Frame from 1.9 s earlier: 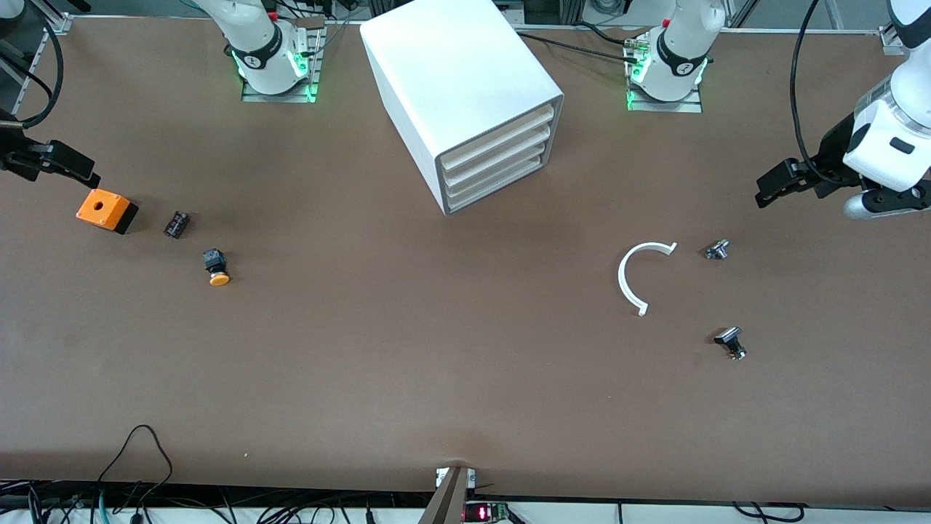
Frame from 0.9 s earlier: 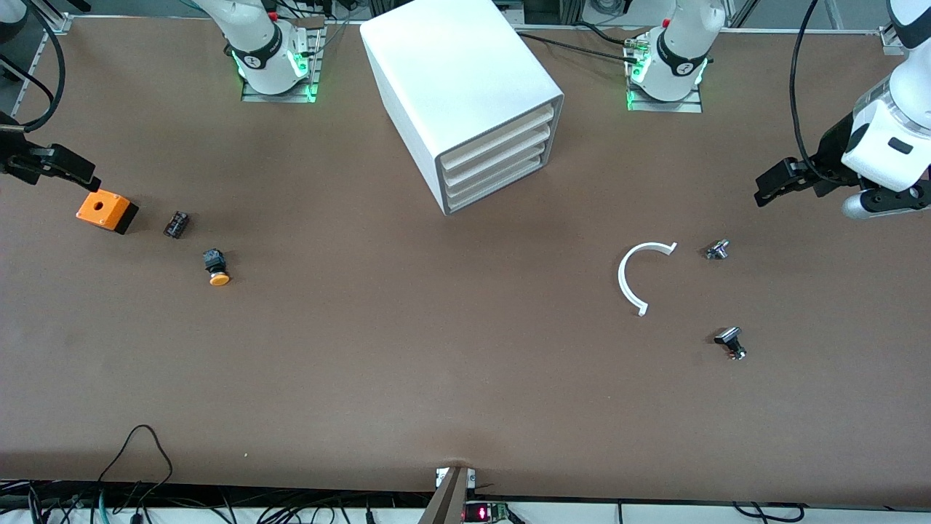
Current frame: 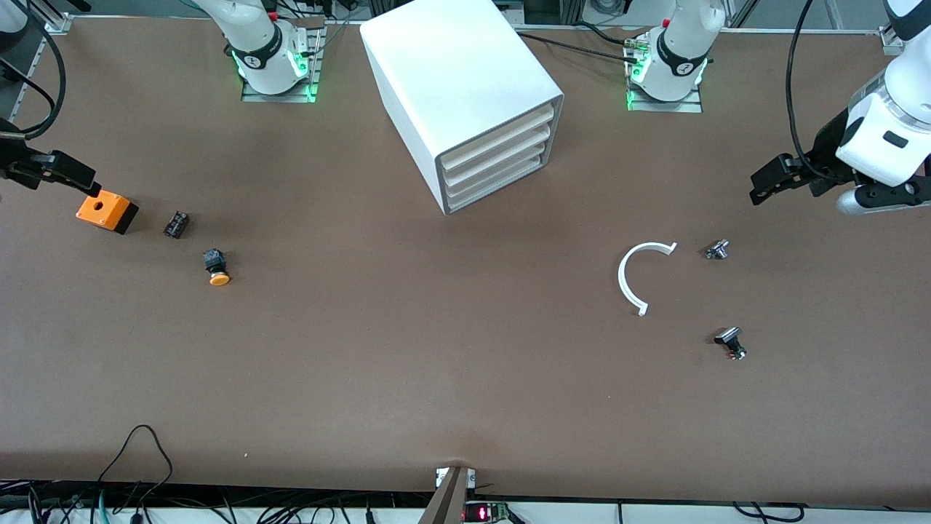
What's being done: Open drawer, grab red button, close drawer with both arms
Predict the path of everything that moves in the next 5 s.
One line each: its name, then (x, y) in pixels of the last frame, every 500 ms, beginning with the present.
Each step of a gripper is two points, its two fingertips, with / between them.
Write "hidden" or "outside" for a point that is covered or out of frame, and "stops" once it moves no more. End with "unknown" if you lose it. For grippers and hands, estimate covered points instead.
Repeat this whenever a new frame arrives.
white drawer: (476, 127) (476, 127) (476, 127) (476, 127) (476, 127) (476, 127) (476, 127) (481, 134) (502, 163) (514, 180) (517, 185)
robot's left gripper: (754, 199)/(809, 192) (727, 203)/(780, 198) (658, 212)/(707, 213) (574, 216)/(610, 217) (543, 180)/(571, 187) (519, 150)/(542, 160) (512, 137)/(531, 145) (514, 140)/(519, 142) (542, 189)/(546, 191) (553, 206)/(557, 209) (558, 223)/(573, 231)
robot's right gripper: (40, 184)/(95, 192) (43, 188)/(98, 196) (44, 190)/(100, 198) (44, 190)/(99, 198) (44, 196)/(99, 203) (45, 213)/(100, 220) (69, 218)/(121, 224) (92, 217)/(142, 221) (128, 238)/(177, 238) (172, 265)/(221, 261) (254, 284)/(300, 269)

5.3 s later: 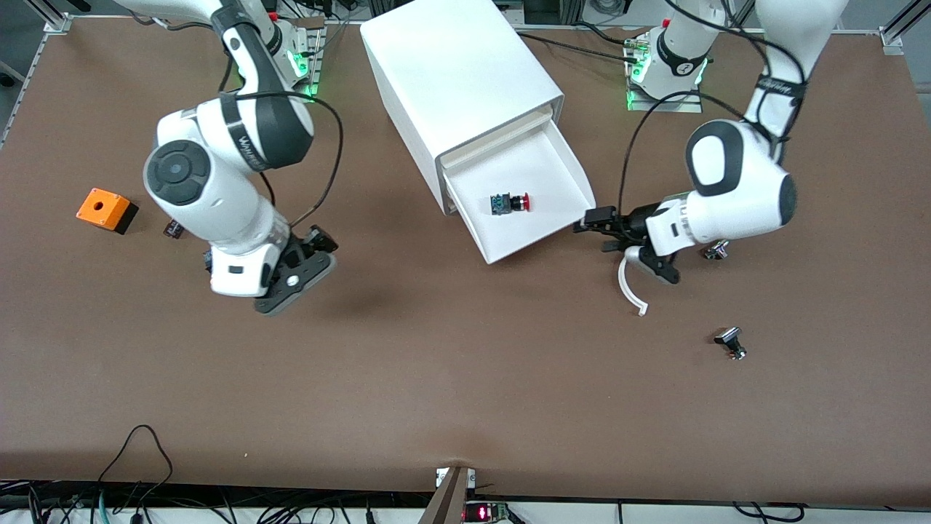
robot's left gripper: (577, 230)/(603, 248) (671, 215)/(710, 242) (763, 194)/(821, 218) (777, 195)/(837, 208) (771, 192)/(830, 198) (768, 193)/(827, 197) (772, 197)/(831, 201) stops
robot's right gripper: (287, 295)/(327, 265) (395, 269)/(416, 227) (454, 248)/(461, 204) (480, 250)/(483, 209) (494, 249)/(495, 211) (493, 245)/(494, 206) (492, 243)/(493, 204) (505, 223)/(504, 184) stops

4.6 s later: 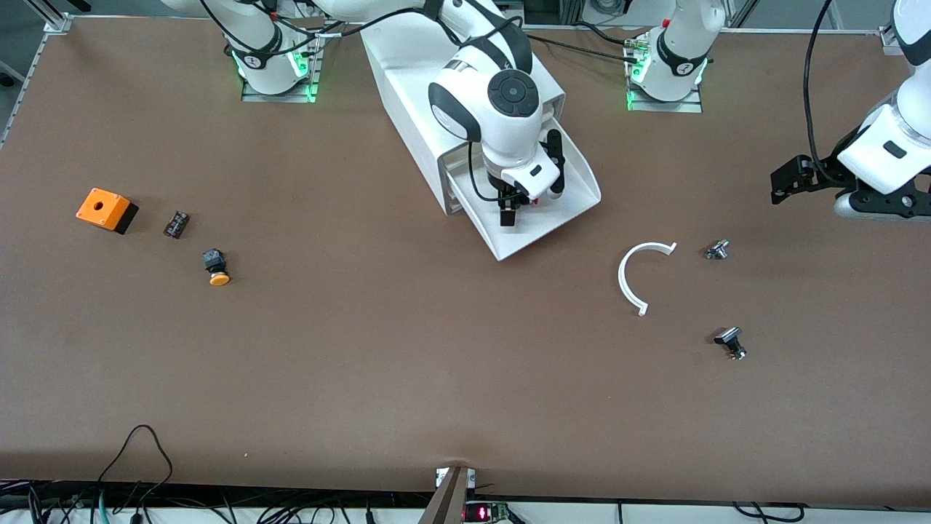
white drawer: (521, 185) (521, 185) (521, 185) (521, 185) (521, 185) (521, 185) (521, 185) (521, 185) (521, 185) (517, 181) (506, 166)
red push button: (519, 199) (519, 199) (521, 205) (492, 229) (453, 260) (394, 303) hidden hidden hidden (274, 271) (274, 271)
robot's left gripper: (775, 199)/(834, 202) (775, 199)/(834, 202) (776, 198)/(835, 201) (776, 198)/(835, 201) (775, 204)/(834, 207) (770, 214)/(828, 219) (755, 234)/(812, 240) (658, 259)/(706, 258) (587, 265)/(626, 256) (554, 246)/(588, 231) (526, 225)/(559, 209)
robot's right gripper: (505, 220)/(505, 182) (508, 221)/(507, 189) (508, 215)/(508, 199) (505, 220)/(505, 203) (438, 270)/(444, 251) (364, 307)/(378, 291) (307, 296)/(325, 288) (271, 279)/(289, 277) (261, 268)/(279, 266) (254, 263)/(284, 261) (228, 272)/(270, 271)

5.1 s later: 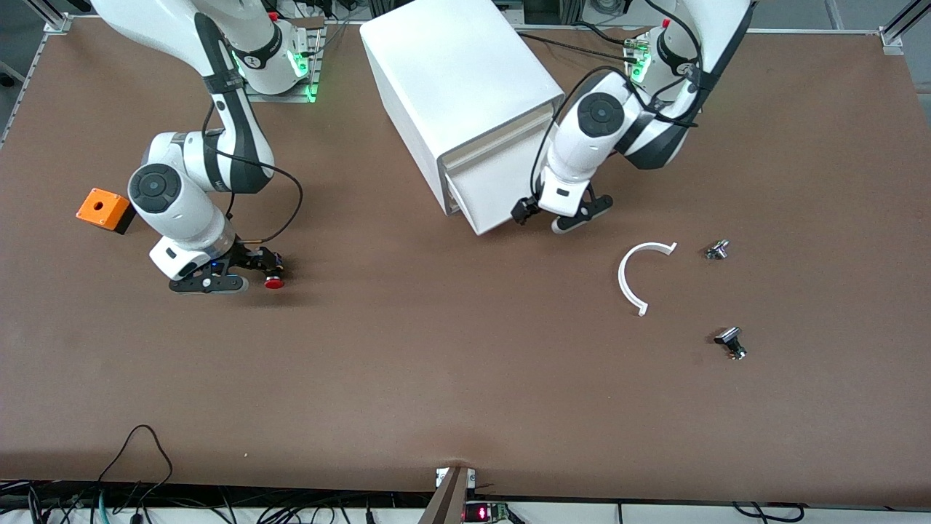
white drawer: (502, 160) (484, 138) (476, 127) stops
robot's left gripper: (520, 220)/(553, 203) (495, 192)/(526, 174) (490, 180)/(521, 162) (544, 230)/(578, 215) (611, 231)/(657, 221) (729, 204)/(783, 198) (732, 199)/(786, 194) (737, 196)/(790, 189) (746, 197)/(799, 190) (768, 200)/(821, 192) (767, 205)/(821, 198)
robot's right gripper: (223, 273)/(265, 273) (204, 275)/(247, 276) (202, 275)/(244, 276) (199, 274)/(241, 277) (189, 279)/(231, 282) (167, 272)/(210, 276) (129, 251)/(175, 256) (84, 214)/(132, 221) (55, 200)/(107, 206) (65, 203)/(123, 206) (62, 198)/(119, 201)

